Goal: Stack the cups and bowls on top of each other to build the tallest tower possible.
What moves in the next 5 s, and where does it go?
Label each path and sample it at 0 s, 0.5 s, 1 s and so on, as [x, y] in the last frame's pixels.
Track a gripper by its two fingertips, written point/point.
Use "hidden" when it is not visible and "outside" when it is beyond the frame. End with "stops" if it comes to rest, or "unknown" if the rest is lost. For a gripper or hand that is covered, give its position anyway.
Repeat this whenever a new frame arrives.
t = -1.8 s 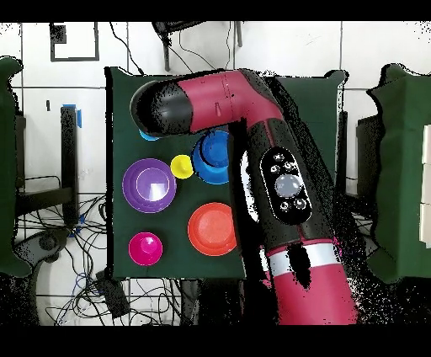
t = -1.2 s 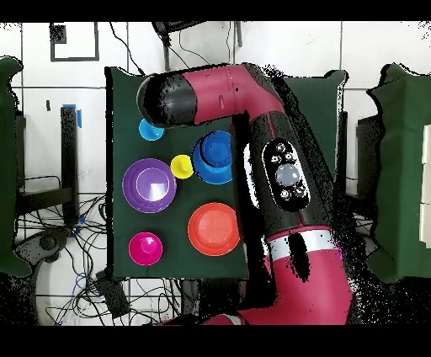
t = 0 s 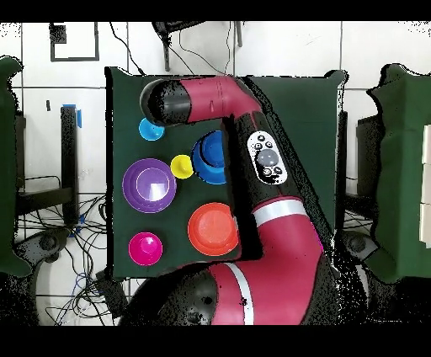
gripper: [164, 104]/[174, 94] [163, 112]/[172, 102] [163, 119]/[173, 110] [163, 123]/[172, 114] [162, 119]/[172, 110] [167, 103]/[176, 93] [170, 92]/[180, 82] [170, 96]/[180, 86] [170, 104]/[180, 94] [168, 104]/[178, 94] [165, 98]/[176, 89]

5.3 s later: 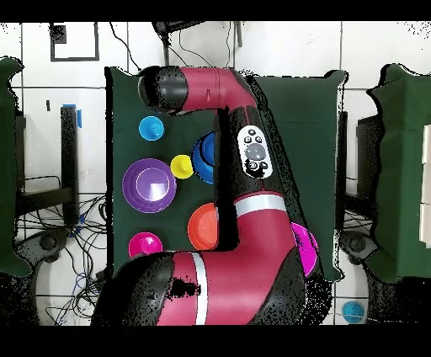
small light blue cup: [152, 128] [152, 128] [152, 128] [152, 128] [152, 131] [154, 130] [154, 129] [154, 129] [154, 129] [154, 130] [159, 134]
gripper: [165, 97]/[175, 88] [166, 106]/[176, 97] [164, 115]/[173, 107] [162, 124]/[172, 115] [160, 136]/[169, 128] [158, 138]/[168, 130] [159, 131]/[169, 123] [159, 129]/[168, 120] [159, 130]/[168, 121] [159, 133]/[169, 125] [165, 136]/[174, 129]

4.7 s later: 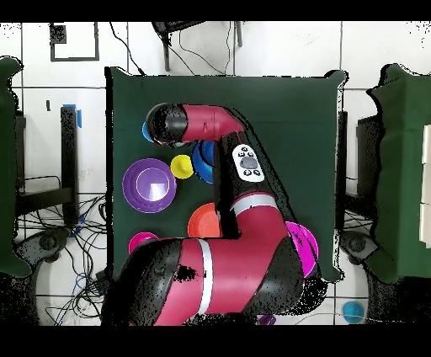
small light blue cup: [155, 131] [162, 137] [161, 137] [163, 136] [168, 129] [177, 125] [187, 127] [206, 121] [215, 122] [219, 133] [223, 142]
gripper: [162, 135]/[171, 127] [167, 135]/[174, 130] [168, 129]/[168, 129] [169, 128]/[169, 128] [176, 117]/[176, 117] [187, 114]/[187, 114] [199, 119]/[199, 119] [221, 109]/[221, 109] [232, 110]/[232, 110] [231, 126]/[231, 126] [234, 134]/[234, 134]

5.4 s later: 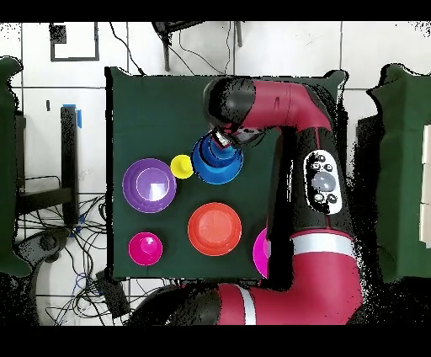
small light blue cup: [224, 145] [224, 148] [225, 146] [226, 144] [226, 144] [226, 144] [226, 146] [224, 149] [226, 153] [226, 155] [220, 156]
gripper: [233, 139]/[233, 139] [233, 144]/[233, 144] [235, 141]/[235, 141] [236, 138]/[236, 138] [236, 138]/[236, 138] [236, 138]/[236, 138] [235, 140]/[235, 140] [234, 143]/[234, 143] [235, 148]/[235, 148] [233, 149]/[233, 149] [228, 148]/[228, 148]

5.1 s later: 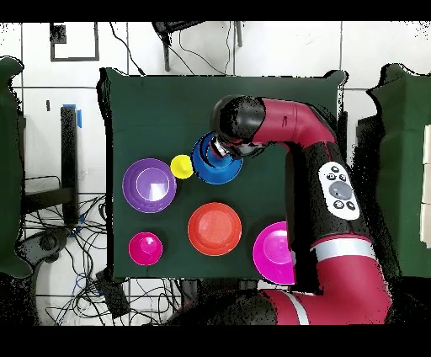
small light blue cup: [220, 156] [217, 154] [216, 154] [217, 154] [217, 154] [216, 154] [218, 154] [220, 148] stops
gripper: [228, 148]/[228, 148] [224, 147]/[224, 147] [223, 147]/[223, 147] [224, 147]/[224, 147] [224, 147]/[224, 147] [224, 147]/[224, 147] [227, 148]/[227, 148] [226, 150]/[229, 148] [222, 153]/[233, 144] [222, 153]/[233, 144] [226, 145]/[238, 136]

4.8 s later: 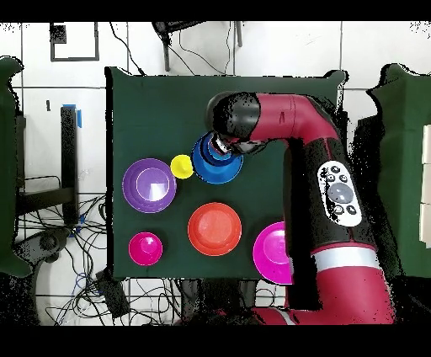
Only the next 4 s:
gripper: [225, 147]/[237, 138] [230, 138]/[242, 129] [236, 135]/[249, 125] [247, 127]/[260, 118] [243, 122]/[257, 113] [229, 121]/[243, 111] [222, 121]/[235, 110] [213, 123]/[226, 113] [199, 135]/[211, 125]

